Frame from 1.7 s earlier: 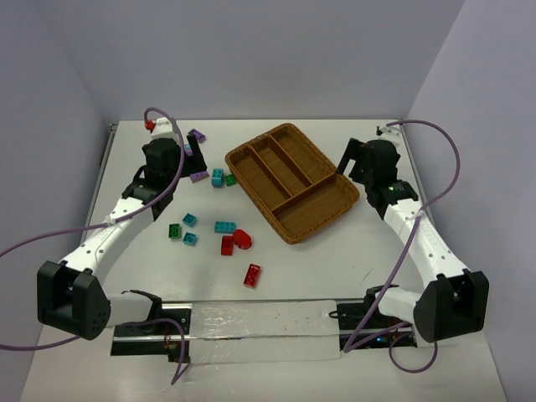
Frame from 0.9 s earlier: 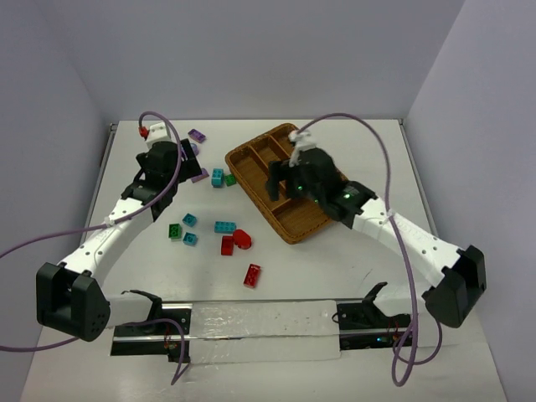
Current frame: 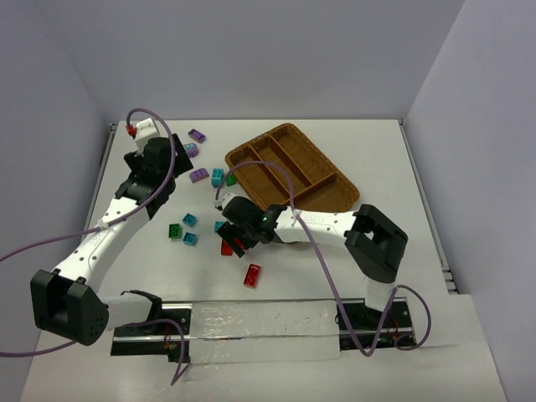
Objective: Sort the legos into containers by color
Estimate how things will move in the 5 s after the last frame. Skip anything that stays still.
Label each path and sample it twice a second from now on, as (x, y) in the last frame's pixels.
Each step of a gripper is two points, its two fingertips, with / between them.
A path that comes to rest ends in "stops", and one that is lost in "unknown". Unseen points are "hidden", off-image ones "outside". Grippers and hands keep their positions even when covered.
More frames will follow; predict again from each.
rounded red lego: (242, 240) (242, 240) (242, 240) hidden (313, 207) (323, 196) stops
robot's right gripper: (237, 248)/(254, 231) (236, 244)/(245, 233) (237, 230)/(247, 221) (298, 195)/(311, 193) (297, 201)/(318, 200) (250, 239)/(273, 228) (242, 273)/(266, 261) (235, 279)/(260, 267) (228, 285)/(251, 269) (240, 280)/(253, 273) (249, 251)/(258, 246)

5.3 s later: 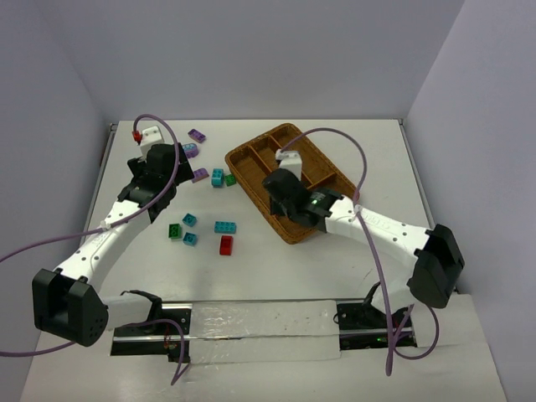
red curved lego: (226, 245) (226, 245) (226, 245) (226, 245) (225, 246) (227, 247) (279, 209) (297, 219) (296, 219) hidden hidden
robot's left gripper: (154, 177)/(182, 167) (154, 177)/(182, 167) (152, 178)/(181, 167) (151, 179)/(180, 168) (151, 178)/(179, 168) (151, 178)/(179, 168) (151, 178)/(179, 168) (151, 178)/(179, 168) (152, 182)/(180, 171) (147, 184)/(174, 172) (148, 188)/(176, 176)
robot's right gripper: (275, 201)/(286, 200) (298, 200)/(314, 200) (264, 217)/(287, 212) (220, 253)/(244, 242) (211, 250)/(231, 241) (219, 244)/(228, 240) (265, 203)/(274, 202) (290, 207)/(309, 208) (241, 214)/(264, 203) (218, 233)/(232, 214) (221, 237)/(231, 223)

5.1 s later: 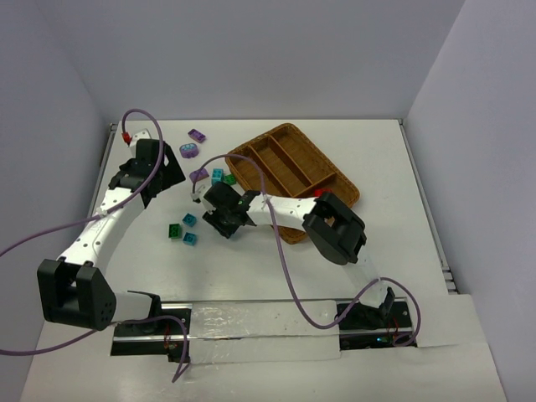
long teal lego: (225, 228) hidden (298, 156) (311, 156) (303, 164) (303, 164) hidden (303, 164) stops
rounded teal printed lego: (218, 178) (218, 178) (218, 178) (218, 178) (218, 178) (218, 178) (218, 178) (218, 178) (217, 169) (240, 141) (294, 129)
robot's left gripper: (148, 188)/(176, 176) (148, 188)/(176, 176) (148, 188)/(176, 177) (148, 188)/(176, 177) (148, 188)/(176, 177) (148, 191)/(175, 179) (185, 190)/(209, 184) (203, 179)/(223, 176) (210, 177)/(219, 176) (239, 125)/(248, 124) (295, 133)/(302, 131)
robot's right gripper: (223, 233)/(228, 226) (244, 175)/(253, 172) (296, 151)/(305, 153) (308, 152)/(319, 155) (301, 151)/(317, 153) (212, 176)/(232, 170) (249, 171)/(271, 169) (300, 166)/(325, 169) (302, 170)/(327, 172) (309, 174)/(333, 177) (331, 183)/(355, 190)

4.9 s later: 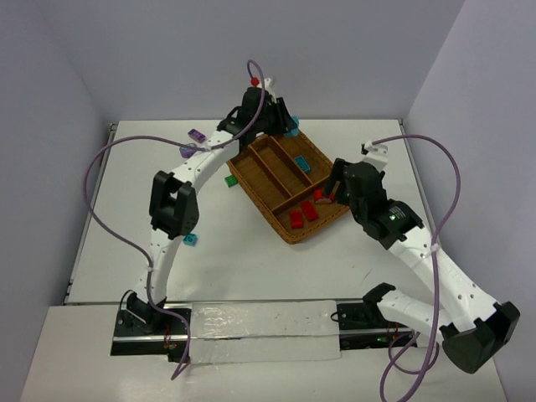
rounded teal printed lego: (291, 126) (304, 141) (307, 158) stops
small teal square lego: hidden hidden hidden (189, 220) (189, 220) (189, 220) (193, 220) (197, 221) (225, 190) (277, 140) (295, 137)
robot's left gripper: (288, 127)/(295, 125) (301, 141)/(308, 138) (292, 142)/(310, 135) (223, 142)/(244, 137) (175, 209)/(198, 204) (181, 215)/(203, 209) (185, 218)/(207, 212) (192, 219)/(200, 217) (215, 167)/(224, 164) (273, 136)/(281, 134) (294, 134)/(300, 131)
robot's right gripper: (328, 180)/(352, 187) (333, 191)/(358, 197) (333, 191)/(357, 198) (327, 193)/(351, 199) (318, 195)/(343, 200) (315, 197)/(339, 201) (314, 197)/(338, 202) (314, 197)/(338, 202) (315, 194)/(340, 198) (319, 192)/(344, 198) (320, 194)/(345, 200)

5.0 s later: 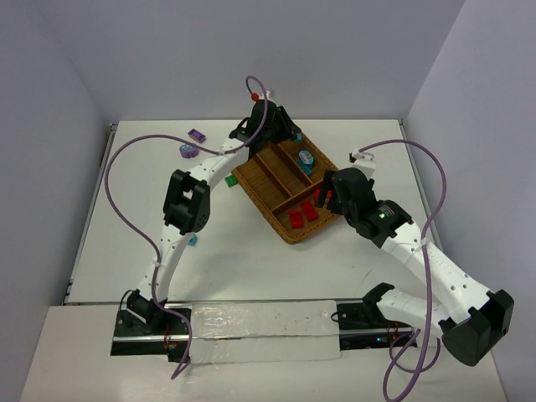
small teal square lego: (296, 137) (287, 150) stops
small teal square lego: (190, 239) (190, 239) (190, 239) (191, 239) (192, 239) (193, 238) (206, 219) (261, 143) (288, 143) (297, 148) (296, 154)
robot's left gripper: (294, 134)/(300, 131) (290, 141)/(306, 133) (232, 139)/(252, 133) (174, 234)/(201, 227) (181, 237)/(206, 230) (187, 238)/(204, 233) (199, 221)/(208, 218) (259, 139)/(267, 137) (291, 140)/(297, 138) (291, 145)/(307, 139) (257, 129)/(275, 126)
robot's right gripper: (320, 194)/(345, 200) (321, 197)/(346, 203) (320, 197)/(344, 202) (312, 199)/(336, 203) (310, 201)/(334, 205) (309, 201)/(334, 204) (309, 201)/(334, 204) (314, 198)/(338, 202) stops

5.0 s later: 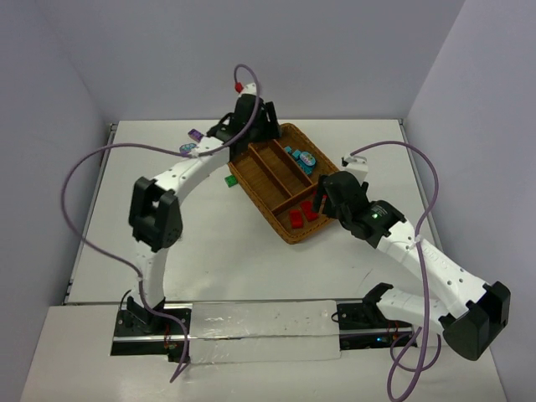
light purple curved lego: (199, 175) (199, 175) (199, 175) (201, 175) (202, 174) (202, 174) (202, 175) (202, 176) (212, 167) (263, 143) (271, 156)
robot's left gripper: (262, 132)/(280, 128) (181, 172)/(205, 166) (184, 176)/(207, 173) (193, 175)/(214, 173) (189, 179)/(213, 177) (191, 166)/(214, 167) (196, 173)/(213, 172) (199, 175)/(208, 175) (203, 161)/(212, 160) (261, 141)/(269, 139) (273, 153)/(281, 151)

